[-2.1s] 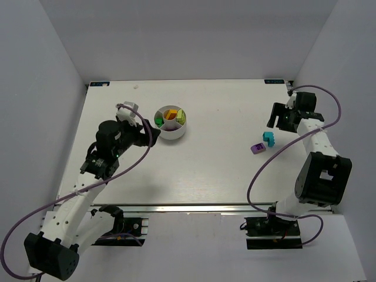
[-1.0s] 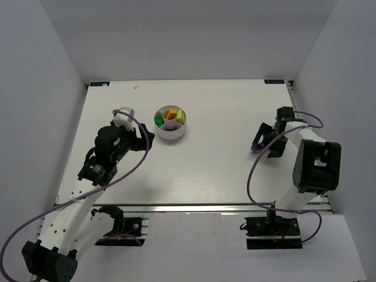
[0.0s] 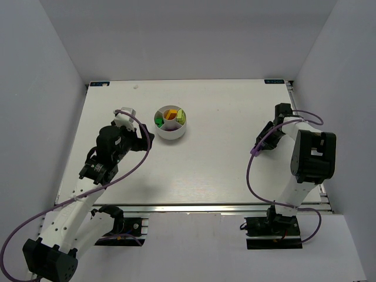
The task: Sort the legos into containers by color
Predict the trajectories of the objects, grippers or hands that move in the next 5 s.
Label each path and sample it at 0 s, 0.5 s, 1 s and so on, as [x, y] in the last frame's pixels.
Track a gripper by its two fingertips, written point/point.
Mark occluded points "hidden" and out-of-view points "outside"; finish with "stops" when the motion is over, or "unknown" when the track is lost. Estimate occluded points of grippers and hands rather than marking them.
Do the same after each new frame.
purple lego brick: [256, 150] [232, 134] [200, 130] [174, 133] [163, 129] [161, 120] [163, 119] [164, 121] [164, 123] [164, 124] [166, 126]
robot's left gripper: [136, 131]/[153, 134] [136, 132]/[153, 135] [127, 131]/[145, 133] [118, 129]/[138, 130] stops
robot's right gripper: [257, 144]/[262, 149] [233, 129]/[239, 131] [190, 121]/[190, 114] [172, 143]/[167, 136] [162, 132]/[158, 125] [161, 124]/[158, 117] [163, 124]/[160, 117] [163, 126]/[161, 119] [163, 127]/[161, 120] [163, 128]/[161, 121] [164, 131]/[161, 119]

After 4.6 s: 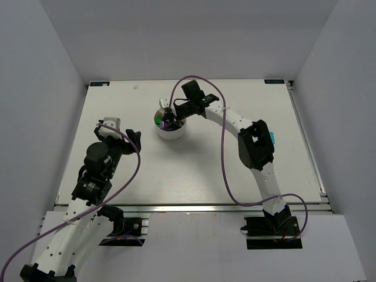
small teal lego brick: hidden hidden [267, 136] [267, 136] [267, 136] [267, 136] [264, 135] [244, 132] [224, 135] [225, 131] [225, 131]
long teal lego brick: [271, 140] hidden [271, 140] [271, 140] [271, 140] [271, 140] [268, 139] [248, 133] [229, 135] stops
robot's left gripper: [120, 130]/[139, 131] [120, 130]/[139, 131] [136, 132]/[136, 132] [133, 131]/[146, 134] [133, 131]/[146, 135] [133, 131]/[146, 135] [137, 131]/[151, 136] [180, 135]/[188, 139] [210, 134]/[220, 134] [214, 137]/[226, 136] [218, 135]/[227, 134]
robot's right gripper: [163, 128]/[162, 121] [164, 131]/[161, 119] [204, 89]/[204, 89] [259, 125]/[276, 126] [267, 142]/[282, 140] [266, 143]/[278, 141] [269, 141]/[274, 141] [244, 133]/[247, 130] [228, 140]/[231, 136] [228, 134]/[232, 130] [227, 136]/[231, 132]

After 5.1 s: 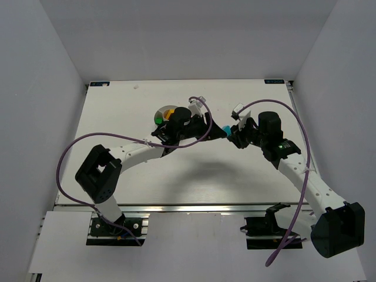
small teal lego brick: [225, 131] [226, 132] [225, 131] [216, 133] hidden [163, 102] [164, 106] [164, 108] [164, 110] hidden hidden
long teal lego brick: [229, 132] [230, 133] [229, 132] [234, 129] [235, 129] [236, 130] [236, 130] [236, 130] [236, 130] [234, 130] [219, 142]
robot's left gripper: [220, 135]/[226, 134] [223, 136]/[227, 135] [221, 134]/[225, 134] [213, 134]/[218, 134] [169, 98]/[176, 97] [161, 98]/[168, 96] [161, 106]/[167, 104] [163, 108]/[169, 106] [162, 111]/[170, 108] [159, 106]/[170, 102] [178, 104]/[186, 103]
robot's right gripper: [227, 137]/[231, 133] [228, 138]/[232, 134] [228, 136]/[232, 133] [235, 132]/[240, 129] [237, 132]/[241, 129] [236, 133]/[241, 130] [236, 134]/[241, 130] [236, 134]/[241, 130] [236, 134]/[241, 131] [235, 134]/[240, 131] [218, 152]/[220, 147]

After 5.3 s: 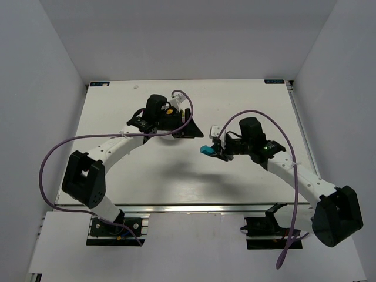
long teal lego brick: [208, 151] [205, 147] [206, 142] [205, 141] [199, 131] [180, 114] [158, 102] [160, 106] [161, 109] stops
robot's left gripper: [195, 136]/[203, 135] [196, 140]/[204, 139] [197, 143]/[205, 142] [200, 142]/[205, 140] [199, 140]/[203, 139] [163, 101]/[170, 100] [154, 104]/[161, 101] [157, 107]/[163, 104] [157, 109]/[164, 106] [153, 109]/[167, 103] [139, 120]/[157, 124]
robot's right gripper: [209, 154]/[210, 149] [206, 150]/[207, 145] [206, 146]/[207, 140] [206, 145]/[207, 140] [203, 150]/[210, 132] [219, 134]/[219, 134] [224, 131]/[224, 131] [225, 131]/[225, 131] [226, 132]/[226, 132] [225, 133]/[228, 130] [231, 130]/[247, 120]

